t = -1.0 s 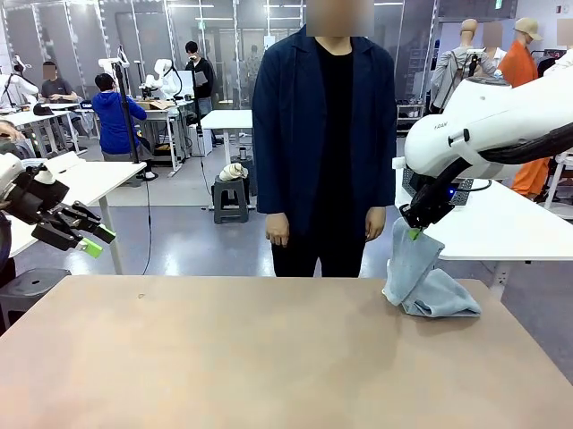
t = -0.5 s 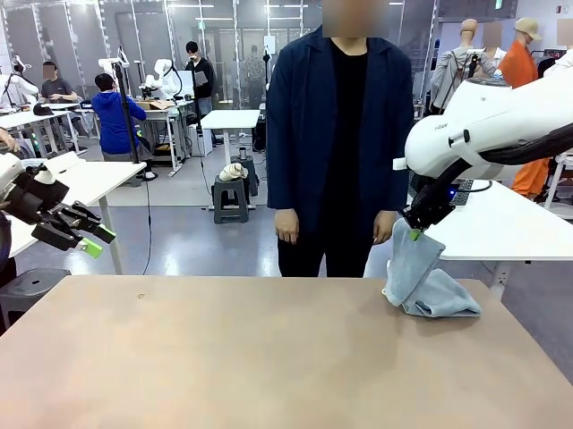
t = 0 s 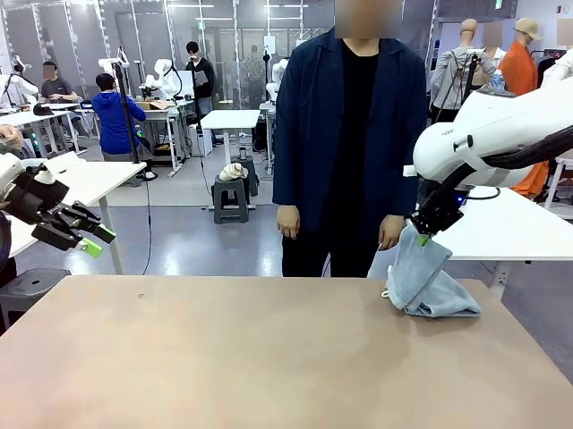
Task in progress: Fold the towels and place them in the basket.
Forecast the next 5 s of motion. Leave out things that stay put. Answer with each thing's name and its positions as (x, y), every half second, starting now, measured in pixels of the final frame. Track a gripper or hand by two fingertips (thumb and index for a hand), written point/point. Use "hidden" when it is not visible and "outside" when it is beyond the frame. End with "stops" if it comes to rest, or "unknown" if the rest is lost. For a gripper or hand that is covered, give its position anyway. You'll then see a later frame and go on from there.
light blue towel: (427, 278) (434, 279) (442, 286) (444, 290) (444, 295) (444, 296) (444, 296) (444, 296) (444, 296) (444, 296) (438, 295)
hand on the left: (297, 233)/(294, 240) (300, 237)/(297, 243) (277, 239)/(274, 245) (271, 241)/(268, 247) (272, 242)/(269, 248) (280, 240)/(277, 246) (290, 240)/(287, 246) (301, 241)/(298, 247) (298, 244)/(295, 251) (291, 261)/(287, 267) (266, 263)/(261, 271)
hand on the right: (380, 244)/(380, 250) (374, 240)/(374, 246) (358, 241)/(358, 247) (354, 243)/(355, 249) (356, 245)/(357, 251) (365, 247)/(367, 253) (374, 248)/(375, 255) (378, 246)/(377, 253) (376, 245)/(377, 251) (441, 243)/(449, 253) (449, 288)/(479, 289)
robot's right gripper: (424, 243)/(422, 243) (449, 242)/(448, 242) (472, 264)/(470, 264) (484, 274)/(471, 275) (488, 266)/(467, 267) (507, 218)/(474, 222) (561, 132)/(513, 137) outside/(518, 122) stops

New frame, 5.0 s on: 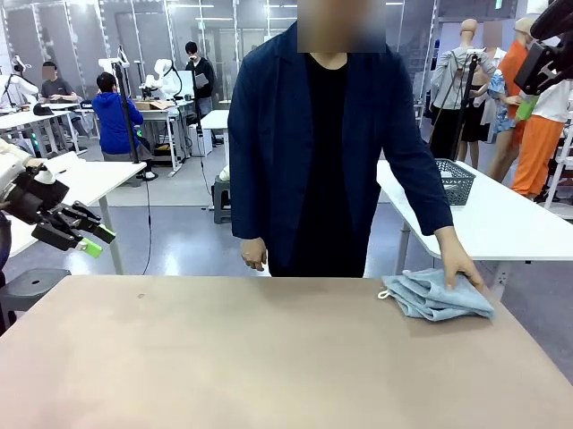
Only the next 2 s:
light blue towel: (438, 295) (436, 246) (449, 183) (446, 170) (442, 179)
hand on the left: (266, 263)/(261, 271) (284, 269)/(278, 275) (319, 266)/(311, 272) (372, 248)/(364, 254) (375, 240)/(366, 248)
hand on the right: (449, 288)/(479, 289) (439, 232)/(460, 228) (445, 167)/(455, 164) (440, 157)/(444, 160) (435, 172)/(448, 166)

